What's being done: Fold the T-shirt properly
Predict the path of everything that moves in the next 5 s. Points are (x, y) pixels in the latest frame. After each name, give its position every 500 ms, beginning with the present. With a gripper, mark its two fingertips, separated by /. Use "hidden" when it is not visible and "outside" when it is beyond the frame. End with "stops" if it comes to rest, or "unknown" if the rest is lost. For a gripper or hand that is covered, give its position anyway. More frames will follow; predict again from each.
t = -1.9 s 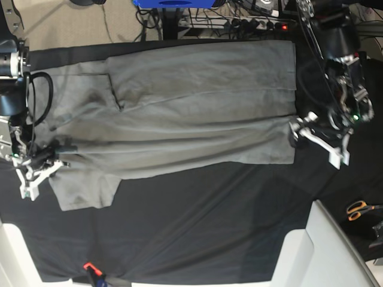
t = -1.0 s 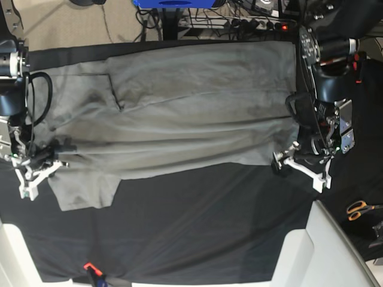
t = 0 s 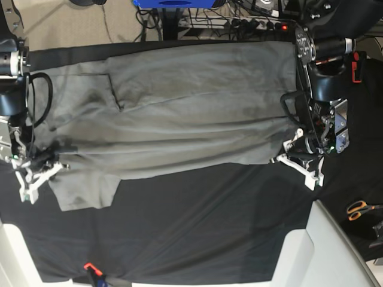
grey T-shirt: (163, 117) (164, 123) (162, 124) (160, 119) (157, 106) (155, 102) (154, 98) stops
robot's left gripper: (283, 161)/(282, 162) (297, 186)/(296, 186) (297, 186)/(296, 186) (296, 170)/(295, 170) (295, 138)/(294, 138) (293, 115)/(292, 115) (298, 104)/(297, 104) (296, 92)/(295, 91) (288, 86)/(287, 86) (344, 111)/(309, 109) (339, 92)/(334, 92)
robot's right gripper: (53, 180)/(52, 180) (51, 202)/(50, 202) (51, 213)/(50, 213) (47, 192)/(46, 192) (40, 167)/(40, 166) (40, 148)/(40, 148) (38, 129)/(37, 129) (40, 120)/(39, 120) (34, 121)/(30, 120) (13, 145)/outside (68, 143)/(68, 143)

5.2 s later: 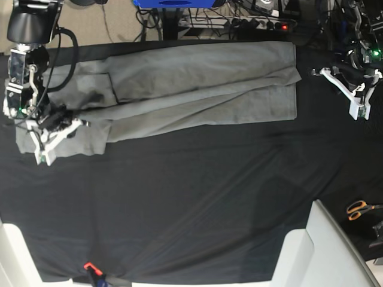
robot's right gripper: (72, 139)/(72, 139) (67, 114)/(67, 114) (97, 125)/(97, 125) (86, 123)/(86, 123) (42, 120)/(41, 119) (31, 120)/(30, 120) (53, 117)/(52, 117) (42, 113)/(41, 113) (67, 118)/(66, 118) (56, 118)/(56, 118) (31, 106)/(31, 106)

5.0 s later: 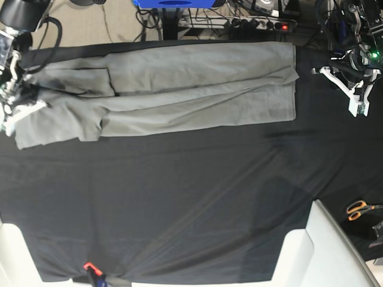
grey T-shirt: (153, 93) (152, 91) (150, 90) (150, 90) (149, 91) (147, 93) (147, 93) (147, 93) (147, 93) (155, 93) (168, 95)
robot's left gripper: (333, 86)/(332, 86) (333, 86)/(332, 86) (331, 79)/(331, 79) (331, 82)/(331, 82) (331, 81)/(330, 81) (331, 81)/(330, 81) (325, 80)/(321, 80) (313, 74)/(287, 76) (286, 92)/(262, 94) (281, 82)/(280, 83) (314, 106)/(313, 106)
robot's right gripper: (31, 106)/(31, 106) (23, 119)/(23, 119) (41, 108)/(41, 108) (33, 129)/(33, 129) (22, 136)/(22, 136) (10, 141)/(10, 141) outside outside outside outside (1, 102)/(1, 102)

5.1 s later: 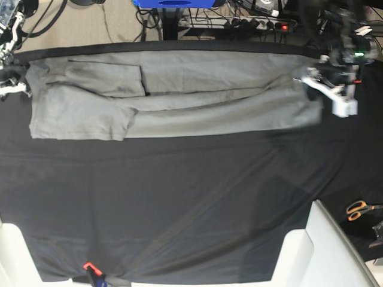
grey T-shirt: (171, 95) (148, 96) (138, 96) (133, 96) stops
robot's left gripper: (309, 99)/(308, 99) (225, 93)/(223, 92) (184, 98)/(183, 98) (167, 101)/(166, 100) (173, 104)/(159, 97) (126, 111)/(99, 89) (236, 112)/(235, 112) (221, 91)/(220, 91) (224, 68)/(224, 67) (231, 110)/(231, 110) (231, 126)/(231, 126)
robot's right gripper: (1, 101)/(1, 101) (1, 101)/(1, 101) (1, 101)/(1, 101) (1, 101)/(1, 101) (0, 101)/(0, 101) (1, 101)/(1, 101) (63, 117)/(63, 117) (74, 109)/(74, 109) (55, 107)/(55, 107) stops

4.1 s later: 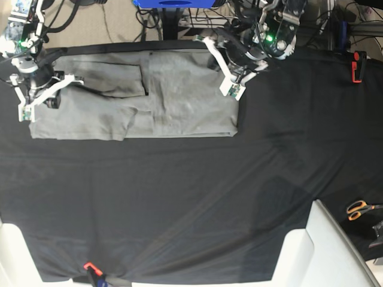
grey T-shirt: (134, 96) (134, 96) (134, 96) (135, 96) (135, 96) (135, 96) (135, 96) (134, 95) (122, 96) (90, 100) (108, 100)
robot's left gripper: (213, 67)/(212, 67) (231, 115)/(231, 115) (239, 139)/(238, 138) (303, 75)/(303, 75) (290, 60)/(290, 60) (287, 58)/(287, 58) (287, 59)/(287, 59) (287, 59)/(287, 59) (287, 59)/(287, 59) (282, 59)/(282, 59) (278, 59)/(278, 59)
robot's right gripper: (55, 110)/(55, 110) (55, 109)/(55, 109) (45, 111)/(45, 110) (22, 119)/(6, 112) (37, 107)/(24, 97) (58, 111)/(46, 101) (68, 108)/(56, 100) (62, 93)/(59, 91) (48, 99)/(47, 99) (19, 113)/(17, 113) (58, 114)/(56, 115)

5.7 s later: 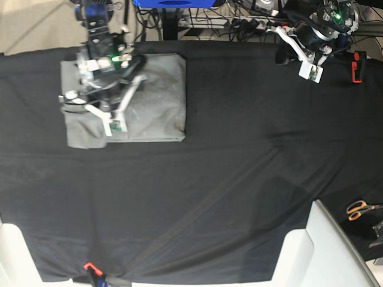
grey T-shirt: (124, 100) (129, 100) (132, 100) (135, 100) (135, 100) (137, 100) (139, 100) (142, 99) stops
robot's right gripper: (109, 110)/(107, 110) (133, 107)/(130, 108) (149, 110)/(147, 111) (150, 110)/(148, 110) (155, 106)/(153, 106) (162, 103)/(159, 104) (170, 105)/(154, 106) (194, 121)/(178, 121) (157, 117)/(156, 117) (146, 110)/(145, 110) (124, 134)/(124, 134)

